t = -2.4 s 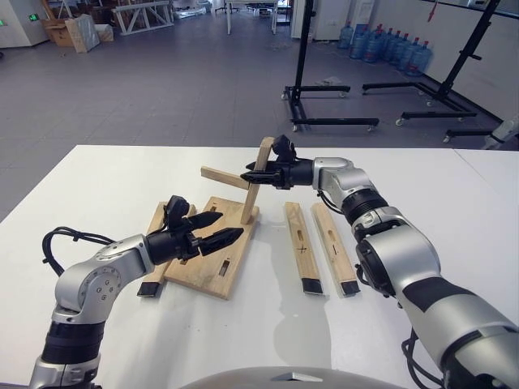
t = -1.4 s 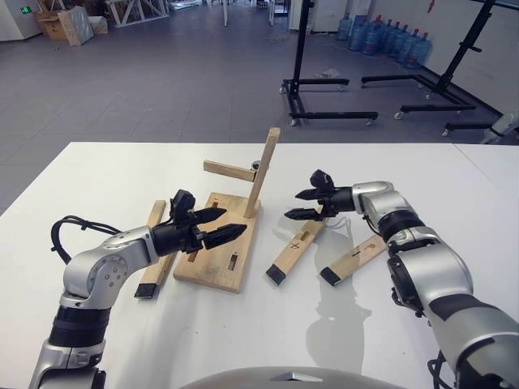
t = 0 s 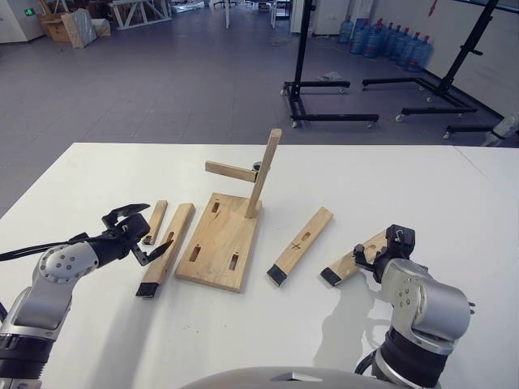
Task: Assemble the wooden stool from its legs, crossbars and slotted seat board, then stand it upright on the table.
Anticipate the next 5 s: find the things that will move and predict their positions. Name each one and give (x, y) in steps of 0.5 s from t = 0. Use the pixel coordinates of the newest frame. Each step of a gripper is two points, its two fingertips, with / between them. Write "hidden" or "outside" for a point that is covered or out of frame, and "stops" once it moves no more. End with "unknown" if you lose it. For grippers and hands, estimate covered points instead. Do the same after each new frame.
wooden leg with cross mark: (301, 246) (301, 246) (302, 246) (312, 243) (313, 242) (313, 241) (309, 238) (307, 233) stops
wooden leg with dash mark: (362, 254) (362, 255) (359, 262) (364, 272) stops
left gripper: (151, 205)/(174, 240) (151, 206)/(175, 240) (153, 207)/(178, 241) (157, 210)/(182, 243) (160, 214)/(184, 246) (160, 213)/(184, 246) (161, 215)/(186, 246) (167, 216)/(191, 249) (169, 215)/(194, 246) (170, 213)/(196, 243) (172, 212)/(199, 242)
right gripper: (358, 247)/(403, 245) (342, 239)/(388, 237) (304, 251)/(348, 242) (306, 252)/(347, 236) (319, 236)/(360, 219) (319, 237)/(358, 221) (310, 241)/(346, 224) (301, 227)/(337, 211) (302, 223)/(332, 202) (303, 219)/(327, 193) (302, 222)/(320, 193)

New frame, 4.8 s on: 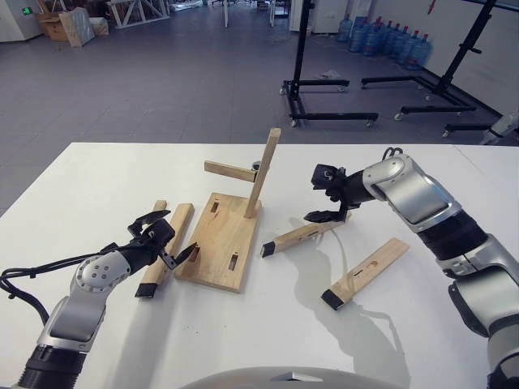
wooden seat board with attached leg and crossbar: (226, 227) (226, 227) (226, 227) (224, 227) (222, 228) (210, 229) stops
wooden leg with cross mark: (307, 233) (305, 233) (299, 220) (281, 216) (263, 212) (247, 212) (257, 212) stops
left gripper: (171, 211)/(198, 241) (174, 213)/(200, 244) (178, 215)/(203, 246) (179, 216)/(205, 246) (181, 216)/(206, 247) (184, 216)/(209, 247) (181, 212)/(206, 241) (125, 229)/(165, 242) (55, 251)/(114, 244) (2, 273)/(74, 249) (9, 279)/(77, 255)
right gripper: (304, 217)/(324, 188) (299, 230)/(315, 200) (291, 217)/(307, 189) (277, 211)/(293, 184) (263, 205)/(278, 178) (254, 209)/(273, 182) (306, 206)/(333, 182) (323, 210)/(351, 191) (331, 217)/(359, 201) (342, 220)/(371, 211) (358, 207)/(389, 206)

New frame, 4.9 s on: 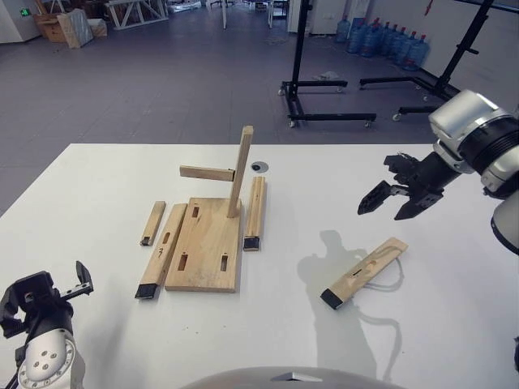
wooden leg with dash mark: (366, 273) (366, 273) (366, 273) (366, 273) (366, 273) (364, 275) (367, 277) (354, 271) (329, 252) (304, 233) (282, 223)
left gripper: (10, 287)/(78, 261) (4, 250)/(71, 230) (34, 229)/(97, 218) (63, 209)/(122, 205) (80, 195)/(138, 195) (91, 186)/(149, 186) (97, 180)/(155, 182) (104, 178)/(161, 181) (160, 187)/(192, 192) (216, 196)/(222, 204) (255, 196)/(245, 208)
right gripper: (358, 214)/(394, 220) (358, 179)/(370, 153) (349, 213)/(369, 219) (339, 247)/(369, 285) (341, 254)/(375, 294) (337, 264)/(367, 301) (354, 273)/(372, 291) (341, 268)/(360, 284) (316, 247)/(333, 266) (291, 226)/(306, 247) (270, 213)/(284, 237)

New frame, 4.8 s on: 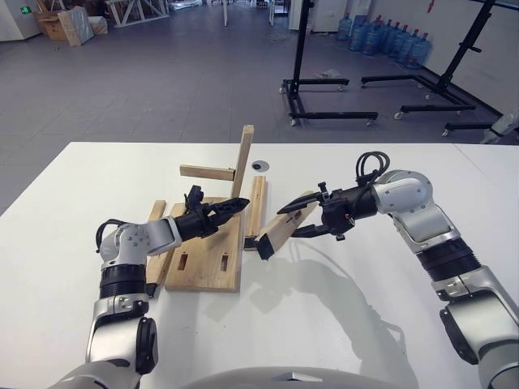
wooden leg with dash mark: (289, 222) (271, 225) (257, 228) (257, 233) (250, 230) (246, 241) (241, 248) (238, 252) (238, 249) (235, 233) (232, 214)
left gripper: (250, 201)/(240, 211) (262, 188)/(252, 203) (271, 184)/(260, 203) (261, 193)/(254, 215) (255, 197)/(252, 222) (257, 190)/(259, 220) (261, 194)/(269, 220) (263, 198)/(273, 220) (260, 195)/(266, 215) (250, 181)/(255, 195) (242, 164)/(245, 177)
right gripper: (277, 213)/(290, 236) (259, 212)/(275, 239) (246, 212)/(264, 242) (246, 218)/(265, 246) (242, 214)/(261, 242) (236, 223)/(258, 252) (232, 230)/(253, 258) (229, 234)/(250, 261) (226, 237)/(248, 260) (225, 223)/(241, 243) (229, 188)/(240, 222)

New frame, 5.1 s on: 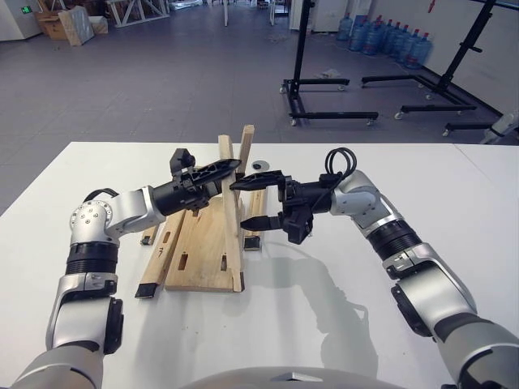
wooden seat board with attached leg and crossbar: (212, 228) (212, 228) (212, 228) (212, 228) (212, 228) (217, 226) (241, 230) (256, 237) stops
wooden leg with cross mark: (255, 213) (255, 213) (255, 213) (255, 213) (255, 213) (258, 213) (265, 211) (270, 209) stops
wooden leg with dash mark: (231, 211) (203, 187) (168, 140) (125, 95) (118, 93) (127, 98) (132, 103) (145, 120) (148, 146) (151, 171) (178, 185)
left gripper: (242, 161)/(244, 174) (214, 143)/(213, 151) (181, 104)/(173, 104) (121, 49)/(111, 52) (105, 47)/(104, 55) (114, 53)/(117, 63) (122, 60)/(122, 69) (138, 80)/(137, 89) (150, 115)/(145, 116) (146, 140)/(141, 146) (171, 156)/(166, 160)
right gripper: (230, 187)/(239, 225) (251, 158)/(253, 197) (262, 204)/(276, 203) (242, 229)/(255, 205) (210, 255)/(210, 216) (209, 269)/(201, 224) (251, 272)/(242, 229) (268, 277)/(262, 231) (288, 255)/(292, 211) (301, 230)/(312, 193) (293, 225)/(305, 190)

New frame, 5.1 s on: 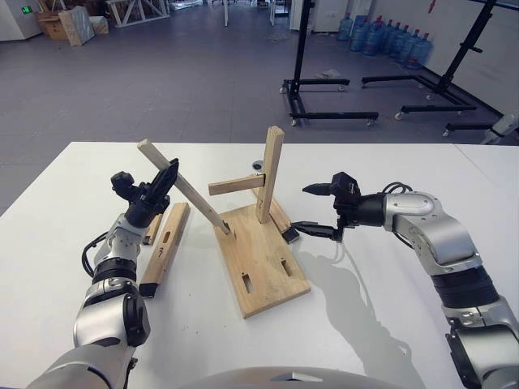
wooden seat board with attached leg and crossbar: (259, 240) (259, 240) (259, 240) (264, 241) (266, 240) (269, 238) (272, 236) (277, 236) (282, 235) (286, 235) (287, 236)
wooden leg with cross mark: (273, 208) (273, 208) (273, 208) (275, 208) (276, 207) (279, 207) (284, 207) (287, 206) (291, 204) (293, 203) (295, 202)
wooden leg with dash mark: (185, 187) (191, 187) (195, 186) (203, 188) (206, 187) (211, 186) (216, 185) (221, 184) (226, 184) (231, 183) (236, 184)
left gripper: (178, 159)/(173, 162) (187, 162)/(183, 160) (194, 161)/(190, 158) (204, 164)/(200, 161) (209, 167)/(205, 162) (216, 170)/(212, 162) (224, 172)/(220, 163) (230, 172)/(225, 163) (235, 171)/(231, 163) (241, 171)/(236, 164) (247, 174)/(242, 165)
right gripper: (290, 224)/(302, 190) (287, 226)/(299, 191) (284, 229)/(296, 195) (281, 231)/(294, 197) (279, 234)/(292, 199) (263, 191)/(283, 149) (244, 138)/(273, 86) (243, 135)/(271, 85) (247, 145)/(270, 99) (252, 150)/(272, 107) (257, 149)/(278, 107)

